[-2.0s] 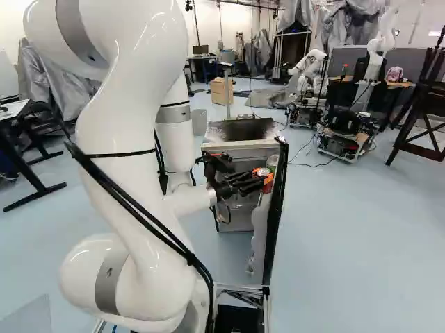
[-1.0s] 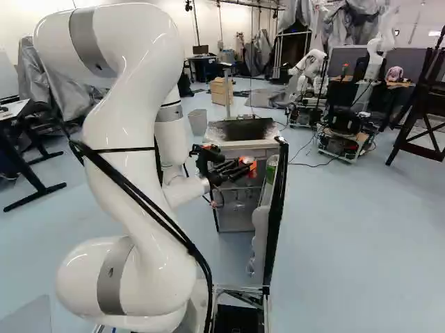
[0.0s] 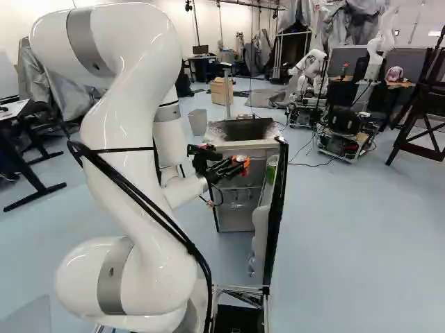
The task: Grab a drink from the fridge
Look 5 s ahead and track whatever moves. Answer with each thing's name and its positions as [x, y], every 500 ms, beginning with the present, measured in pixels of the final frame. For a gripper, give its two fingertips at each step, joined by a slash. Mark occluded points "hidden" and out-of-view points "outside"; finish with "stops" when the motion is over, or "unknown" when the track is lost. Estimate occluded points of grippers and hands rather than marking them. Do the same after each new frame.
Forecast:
red soda can: [241, 166] [236, 165] [230, 166] [221, 167] [213, 169] [212, 164] [210, 160] [209, 154] [208, 148] [207, 142] [207, 137]
robot gripper: [236, 157]/[249, 163] [231, 158]/[244, 163] [224, 159]/[238, 163] [215, 160]/[229, 164] [206, 163]/[221, 165] [204, 157]/[220, 160] [203, 154]/[219, 156] [202, 149]/[218, 151] [200, 142]/[217, 144] [200, 137]/[216, 138] [200, 131]/[217, 133]

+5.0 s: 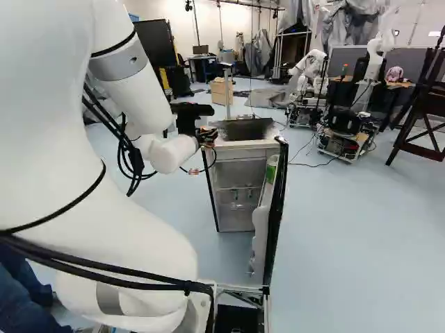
red soda can: [207, 137] [211, 137] [214, 136] [218, 134] [222, 132] stops
robot gripper: [200, 131]/[217, 133] [204, 130]/[220, 132] [207, 129]/[223, 131] [211, 128]/[227, 129] [215, 126]/[230, 127] [217, 126]/[232, 127] [217, 127]/[232, 128] [211, 126]/[239, 128] [209, 128]/[239, 130] [216, 127]/[246, 129] [228, 126]/[257, 130]

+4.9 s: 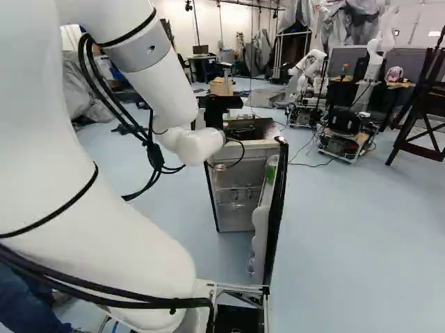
robot gripper: [225, 125]/[255, 128] [243, 129]/[267, 136] [262, 134]/[279, 143] [278, 139]/[289, 150] [288, 144]/[297, 155] [297, 154]/[303, 166] [310, 162]/[316, 174] [316, 175]/[323, 187] [315, 183]/[322, 196] [313, 189]/[320, 202] [311, 191]/[318, 205]

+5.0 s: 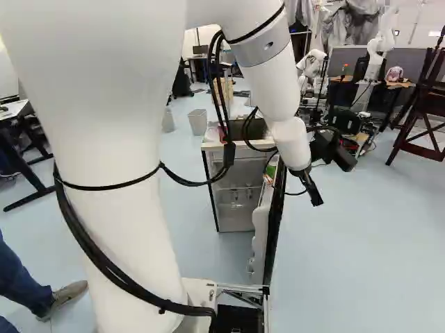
black mini fridge door: [270, 212] [270, 212] [266, 213] [260, 214] [256, 212] [253, 210] [250, 208] [247, 204] [245, 201] [244, 198] [244, 196]
robot gripper: [311, 191]/[318, 205] [307, 191]/[313, 204] [301, 191]/[308, 204] [296, 191]/[302, 204] [291, 189]/[296, 202] [285, 187]/[290, 199] [278, 183]/[283, 196] [270, 179]/[275, 191] [264, 176]/[269, 187] [256, 173]/[261, 184] [247, 174]/[252, 184]

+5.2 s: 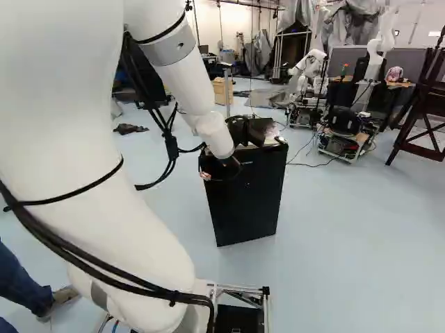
robot gripper: [243, 174]/[248, 185] [243, 174]/[248, 184] [246, 171]/[251, 180] [246, 168]/[251, 178] [243, 166]/[248, 176] [239, 163]/[245, 173] [237, 161]/[243, 171] [236, 161]/[242, 170] [235, 161]/[240, 170] [233, 162]/[239, 172] [231, 162]/[238, 172]

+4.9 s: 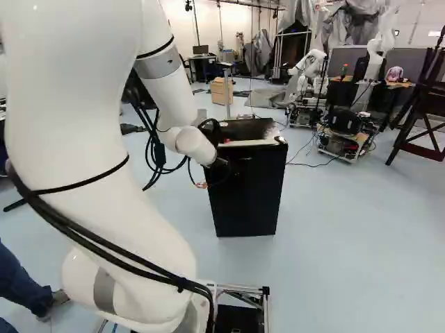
red soda can: [224, 133] [224, 133] [224, 133] [224, 133] [224, 133] [224, 133] [224, 133] [223, 132] [222, 131] [221, 127] [220, 122]
robot gripper: [232, 164]/[238, 174] [227, 154]/[237, 164] [217, 141]/[240, 146] [210, 136]/[239, 138] [208, 133]/[237, 135] [209, 129]/[237, 130] [209, 129]/[238, 130] [211, 128]/[236, 130] [215, 128]/[231, 128] [214, 123]/[230, 124] [213, 119]/[229, 119]

